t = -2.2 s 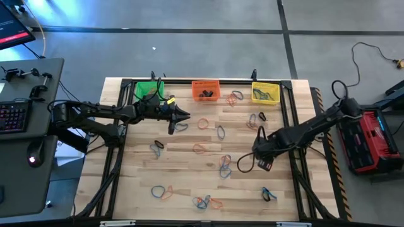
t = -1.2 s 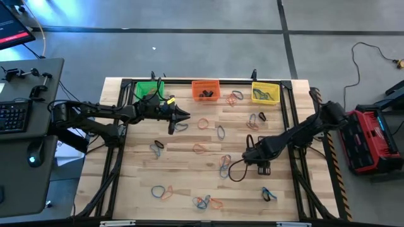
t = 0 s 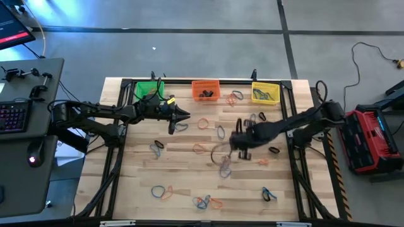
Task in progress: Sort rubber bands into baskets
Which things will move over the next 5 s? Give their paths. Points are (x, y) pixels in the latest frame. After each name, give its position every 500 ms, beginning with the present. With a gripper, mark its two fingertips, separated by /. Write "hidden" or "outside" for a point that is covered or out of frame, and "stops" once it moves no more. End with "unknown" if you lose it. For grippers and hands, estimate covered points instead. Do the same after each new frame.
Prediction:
robot's left gripper: (190, 115)/(190, 117) (190, 115)/(190, 117) (190, 115)/(190, 117) (190, 115)/(190, 117) (190, 115)/(190, 117) (190, 118)/(190, 119) (189, 125)/(189, 125) (189, 125)/(189, 125) (195, 124)/(195, 127) (202, 123)/(203, 127) (202, 123)/(203, 130)
robot's right gripper: (241, 140)/(241, 140) (243, 101)/(243, 101) (257, 79)/(257, 79) (259, 85)/(259, 85) (258, 92)/(260, 90) (251, 89)/(254, 87) (229, 96)/(230, 96) (221, 111)/(221, 111) (221, 115)/(221, 115) stops

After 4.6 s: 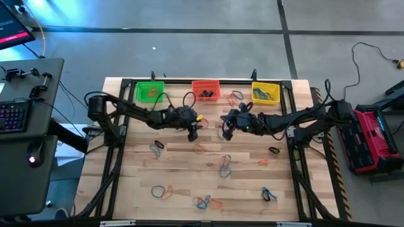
robot's left gripper: (201, 121)/(203, 126) (201, 124)/(202, 131) (202, 125)/(203, 129) (202, 128)/(202, 130) (201, 127)/(201, 127) (193, 113)/(193, 113) (161, 94)/(161, 94) (151, 91)/(151, 91) (151, 92)/(153, 93) (156, 89)/(159, 92) (171, 111)/(172, 114)

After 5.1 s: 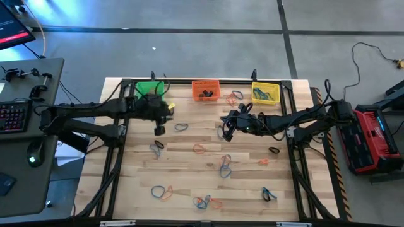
blue rubber band: (199, 203) (199, 203) (199, 203) (199, 203) (199, 203) (199, 203) (199, 203) (199, 203) (200, 203) (200, 204) (201, 188)
small twisted orange rubber band: (199, 201) (199, 201) (199, 201) (199, 201) (199, 201) (199, 201) (199, 201) (199, 201) (199, 201) (199, 202) (198, 192)
robot's left gripper: (172, 116)/(173, 118) (176, 138)/(176, 141) (179, 153)/(178, 156) (185, 171)/(184, 172) (185, 188)/(185, 188) (193, 196)/(192, 202) (193, 194)/(191, 201) (197, 197)/(194, 204) (196, 196)/(194, 202) (197, 199)/(194, 204) (197, 184)/(197, 184)
robot's right gripper: (220, 118)/(220, 118) (220, 119)/(220, 119) (218, 127)/(218, 127) (214, 156)/(214, 156) (217, 180)/(217, 180) (220, 179)/(220, 179) (220, 179)/(220, 179) (220, 179)/(220, 179) (220, 179)/(220, 179) (220, 179)/(220, 179) (221, 173)/(221, 173)

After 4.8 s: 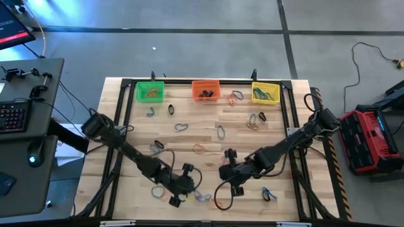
blue rubber band: (198, 195) (207, 174) (209, 161) hidden hidden hidden hidden hidden hidden hidden (262, 93)
robot's left gripper: (195, 190)/(195, 190) (202, 171)/(202, 171) (207, 161)/(207, 161) (208, 157)/(208, 159) (213, 146)/(212, 153) (211, 127)/(210, 133) (211, 128)/(210, 134) (210, 124)/(210, 130) (211, 129)/(210, 135) (210, 121)/(210, 124) (206, 122)/(206, 122)
robot's right gripper: (222, 176)/(222, 175) (214, 173)/(214, 170) (209, 164)/(211, 157) (210, 151)/(210, 151) (219, 124)/(219, 124) (240, 93)/(240, 93) (261, 93)/(261, 93) (267, 92)/(267, 92) (265, 93)/(268, 92) (257, 95)/(258, 95) (255, 129)/(256, 128)

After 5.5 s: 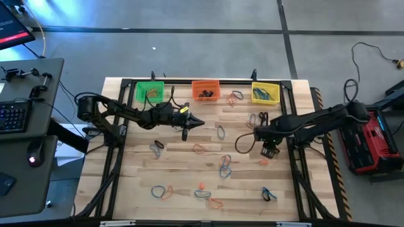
black rubber band: (274, 150) (274, 150) (253, 142) (233, 133) (219, 129) (217, 130) (215, 132) (206, 125) (178, 104) hidden hidden
robot's left gripper: (205, 123)/(205, 123) (205, 123)/(205, 123) (205, 124)/(205, 124) (205, 125)/(205, 127) (208, 125)/(208, 131) (215, 127)/(214, 134) (216, 131)/(216, 132) (211, 127)/(211, 127) (177, 101)/(177, 101) (155, 87)/(155, 87) (154, 87)/(154, 87)
robot's right gripper: (267, 147)/(269, 143) (270, 151)/(271, 148) (269, 149)/(269, 149) (235, 135)/(235, 135) (219, 130)/(219, 130) (216, 133)/(216, 133) (216, 135)/(216, 135) (218, 130)/(218, 125) (221, 124)/(221, 123) stops

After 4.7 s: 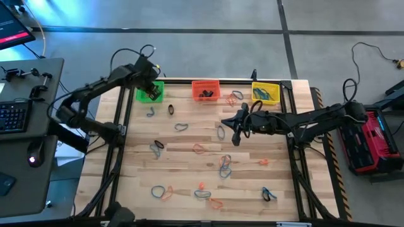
robot's left gripper: (152, 88)/(152, 88) (162, 85)/(162, 85) (188, 83)/(188, 83) (196, 87)/(196, 87) (197, 90)/(197, 90) (197, 89)/(198, 91) (200, 85)/(201, 85) (195, 89)/(195, 89) (188, 100)/(188, 100) (188, 106)/(188, 106) (188, 104)/(188, 104)
robot's right gripper: (222, 121)/(222, 121) (222, 121)/(222, 121) (223, 120)/(223, 120) (223, 120)/(223, 120) (223, 120)/(223, 120) (224, 118)/(224, 118) (225, 119)/(225, 119) (221, 123)/(221, 123) (219, 131)/(223, 126) (220, 135)/(225, 130) (223, 130)/(223, 130)

